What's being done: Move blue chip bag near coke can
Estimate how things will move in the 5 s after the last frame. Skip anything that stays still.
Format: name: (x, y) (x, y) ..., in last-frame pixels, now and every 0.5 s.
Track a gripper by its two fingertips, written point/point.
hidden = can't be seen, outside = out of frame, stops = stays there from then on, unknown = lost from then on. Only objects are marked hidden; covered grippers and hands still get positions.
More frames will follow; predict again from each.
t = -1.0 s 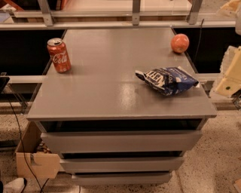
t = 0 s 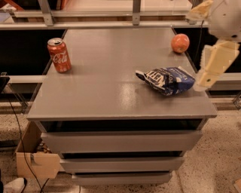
blue chip bag: (168, 80) (168, 80) (168, 80) (168, 80) (168, 80) (168, 80) (168, 75) (169, 67) (171, 58) (163, 52) (143, 43)
robot gripper: (187, 17)/(198, 89) (165, 30)/(186, 91) (153, 43)/(178, 95) (152, 52)/(175, 95) (154, 65)/(168, 89) (157, 73)/(162, 82) (159, 66)/(163, 73) (161, 57)/(165, 63) (165, 47)/(168, 52) (156, 41)/(161, 47) (139, 32)/(144, 38)

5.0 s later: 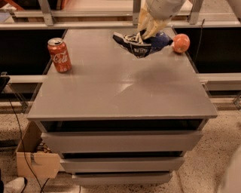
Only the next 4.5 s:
blue chip bag: (143, 43) (127, 43) (115, 44) (106, 47) (96, 49) (91, 51) (88, 51) (87, 56) (86, 69) (86, 69)
robot gripper: (139, 32)/(144, 38) (122, 32)/(128, 38) (110, 34)/(117, 39) (101, 37)/(108, 42) (92, 40)/(99, 44) (87, 42)/(94, 46) (85, 42)/(92, 46) (81, 41)/(92, 47) (75, 38)/(99, 51) (60, 21)/(113, 52)

